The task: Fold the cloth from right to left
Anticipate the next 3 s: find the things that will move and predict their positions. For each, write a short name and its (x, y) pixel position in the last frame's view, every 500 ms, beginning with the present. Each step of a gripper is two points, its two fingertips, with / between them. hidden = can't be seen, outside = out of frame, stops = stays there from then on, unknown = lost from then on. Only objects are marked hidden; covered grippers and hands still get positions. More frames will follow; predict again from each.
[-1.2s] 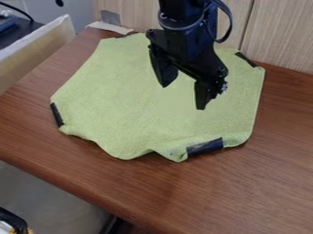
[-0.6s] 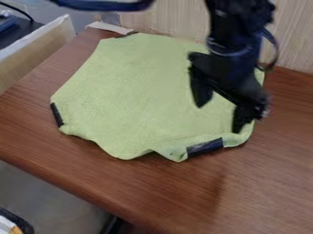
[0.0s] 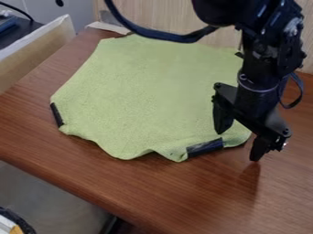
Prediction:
green cloth with black tape: (157, 94) (156, 94) (150, 94) (144, 95) (140, 93) (135, 90) (130, 88)
black robot gripper: (220, 133)/(254, 161) (221, 129)/(244, 149) (212, 110)/(228, 125) (204, 92)/(212, 101) (176, 84)/(188, 91) (143, 78)/(162, 86) (110, 73)/(136, 80)

